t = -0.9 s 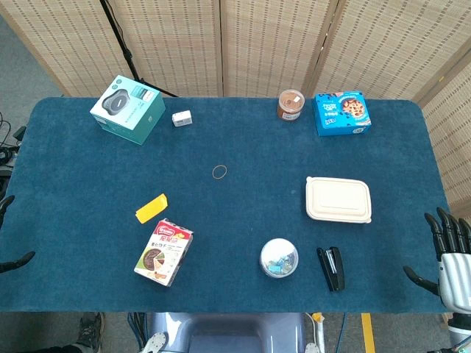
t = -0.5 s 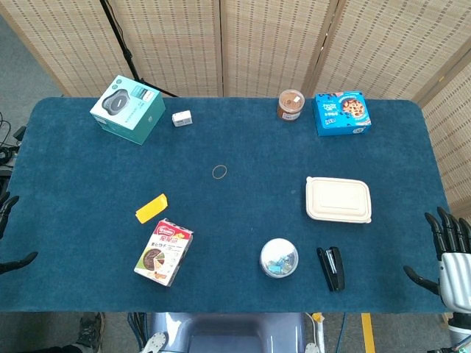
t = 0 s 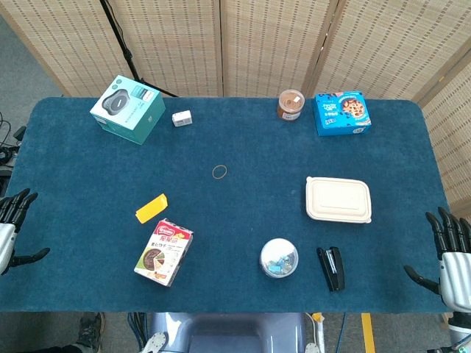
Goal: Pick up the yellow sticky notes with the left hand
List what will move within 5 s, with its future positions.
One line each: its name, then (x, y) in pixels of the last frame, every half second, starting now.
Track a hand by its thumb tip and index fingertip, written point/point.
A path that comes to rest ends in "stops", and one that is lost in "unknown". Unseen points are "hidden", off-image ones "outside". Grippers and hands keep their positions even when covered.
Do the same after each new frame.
left robot hand: (49, 249)/(37, 194) (87, 237)/(84, 185) (115, 229)/(118, 181) (131, 227)/(135, 181) (138, 226)/(142, 180) (144, 220)/(150, 174) (145, 220)/(151, 178) (144, 221)/(151, 188) (145, 217)/(150, 200) (144, 216)/(147, 209) (144, 213)/(147, 212)
right robot hand: (405, 266)/(426, 213) (405, 265)/(427, 212) (407, 264)/(429, 211) (409, 263)/(432, 210) (412, 262)/(436, 209) stops

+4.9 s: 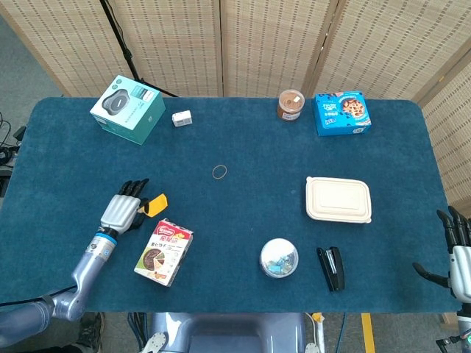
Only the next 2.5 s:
yellow sticky note strip: (153, 206) (155, 206) (161, 199) (166, 190) (131, 199) (86, 227)
left robot hand: (144, 214)/(146, 212) (145, 211)/(148, 210) (155, 197)/(159, 197) (159, 183)/(163, 183) (122, 193)/(126, 160) (76, 220)/(66, 170)

